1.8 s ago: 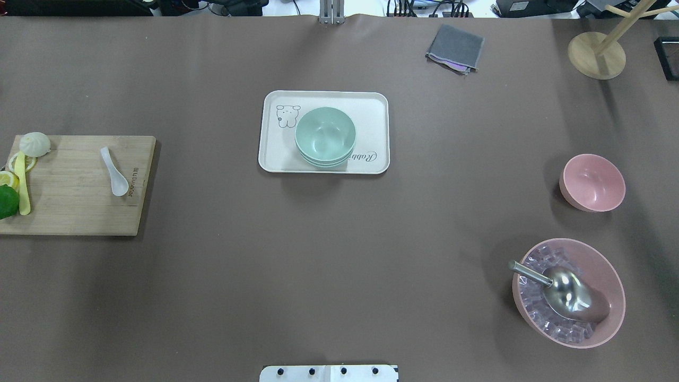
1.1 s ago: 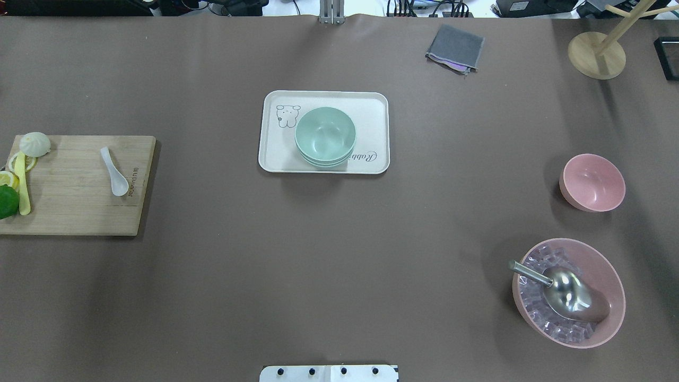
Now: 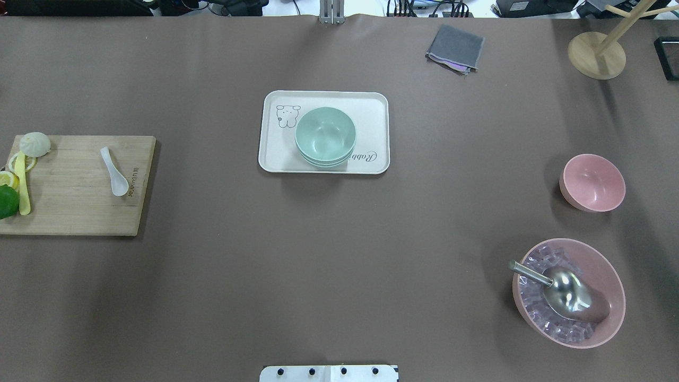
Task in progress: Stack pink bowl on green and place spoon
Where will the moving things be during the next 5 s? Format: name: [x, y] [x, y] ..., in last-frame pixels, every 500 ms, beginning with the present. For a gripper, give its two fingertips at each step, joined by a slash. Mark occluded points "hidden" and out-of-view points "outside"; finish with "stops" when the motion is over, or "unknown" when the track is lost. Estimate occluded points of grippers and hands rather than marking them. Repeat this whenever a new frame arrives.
small pink bowl: [592, 183] [592, 183] [592, 183] [592, 183] [592, 182] [587, 178] [548, 146] [457, 112] [401, 107] [362, 114] [329, 119]
robot's left gripper: outside outside outside outside outside outside outside/[2, 150] [21, 148]/[63, 143] [77, 167]/[109, 159] [102, 172]/[126, 166] [115, 170]/[127, 167]
robot's right gripper: outside outside [647, 159]/outside [615, 168]/[648, 165] [608, 179]/[635, 176] [613, 181]/[618, 181] [577, 153]/[579, 153] [476, 118]/[478, 119] [402, 125]/[404, 126] [371, 131]/[373, 132] [360, 133]/[362, 133]

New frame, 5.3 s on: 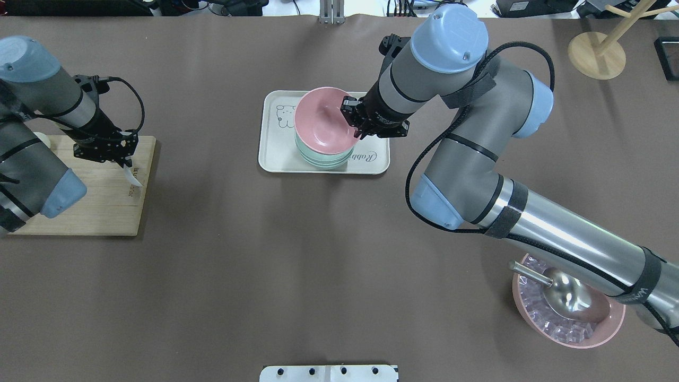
white soup spoon: [128, 174] [154, 161] [188, 139] [232, 120] [279, 104] [320, 125] stops
robot's left gripper: [126, 165]/[129, 164] [149, 153]/[152, 152] [183, 132]/[186, 131] [223, 106]/[226, 104] [280, 104]/[282, 102] [322, 115]/[326, 112] [282, 131]/[307, 114] [135, 138]/[169, 129] outside/[2, 144] outside outside
robot's right gripper: [358, 134]/[360, 135] [360, 133]/[362, 133] [347, 141]/[358, 145] [365, 116]/[402, 132] [449, 101]/[485, 116] [481, 104]/[517, 116] [494, 97]/[530, 110] [572, 96]/[608, 101] [642, 109]/outside outside outside

